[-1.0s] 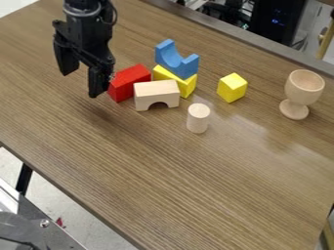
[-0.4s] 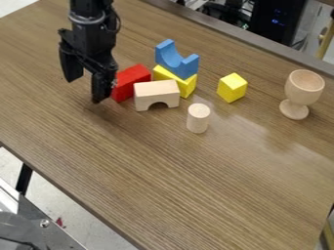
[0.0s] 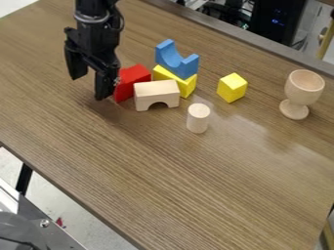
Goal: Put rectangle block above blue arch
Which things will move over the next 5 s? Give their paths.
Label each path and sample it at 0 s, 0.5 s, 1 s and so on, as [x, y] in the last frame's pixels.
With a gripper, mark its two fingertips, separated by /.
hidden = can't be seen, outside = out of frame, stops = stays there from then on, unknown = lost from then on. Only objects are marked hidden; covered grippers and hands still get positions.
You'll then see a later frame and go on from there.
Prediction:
red rectangular block: [129, 83] [130, 81] [130, 80] [130, 79] [129, 76] [133, 70] [162, 50] [192, 29] [221, 8] [222, 12] [214, 11]
black robot gripper: [80, 77]/[101, 98] [90, 76]/[110, 95] [100, 76]/[119, 93] [101, 80]/[118, 96] [103, 82]/[116, 94] [106, 78]/[121, 89] [139, 60]/[159, 67] [173, 43]/[197, 46] [206, 25]/[235, 24] [216, 32]/[240, 26] [216, 33]/[237, 23]

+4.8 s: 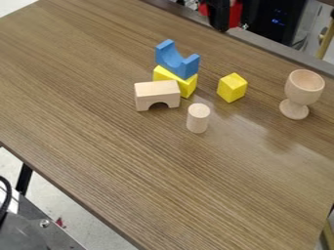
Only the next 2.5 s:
red rectangular block: [221, 10] [206, 12] [195, 19] [185, 27] [181, 34] [179, 39]
black robot gripper: [222, 32]/[243, 22] [209, 35]/[230, 25] [200, 41]/[220, 31] [192, 49]/[211, 39] [188, 56]/[207, 47] [185, 59]/[205, 51]

